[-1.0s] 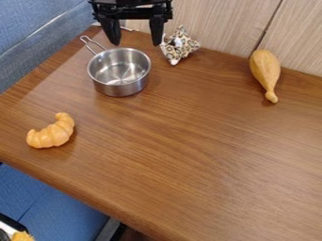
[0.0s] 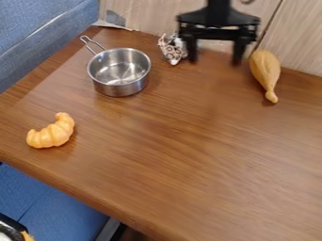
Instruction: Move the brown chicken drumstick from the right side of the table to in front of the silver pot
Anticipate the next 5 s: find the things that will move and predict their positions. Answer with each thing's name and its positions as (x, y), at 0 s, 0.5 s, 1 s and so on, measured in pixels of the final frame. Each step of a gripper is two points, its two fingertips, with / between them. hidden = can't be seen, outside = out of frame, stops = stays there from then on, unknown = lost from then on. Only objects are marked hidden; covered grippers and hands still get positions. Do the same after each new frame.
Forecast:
brown toy chicken drumstick: (266, 73) (266, 73) (266, 73) (271, 70) (275, 68) (261, 59) (232, 29) (170, 64) (147, 111) (141, 127) (136, 129)
black robot gripper: (193, 62)/(235, 65) (222, 79)/(263, 84) (251, 97)/(291, 103) (269, 95)/(290, 99) (267, 95)/(282, 98) (247, 89)/(261, 92) (219, 64)/(237, 66) (149, 110)/(165, 114) (121, 152)/(135, 158) (113, 160)/(130, 168) (104, 137)/(138, 151)

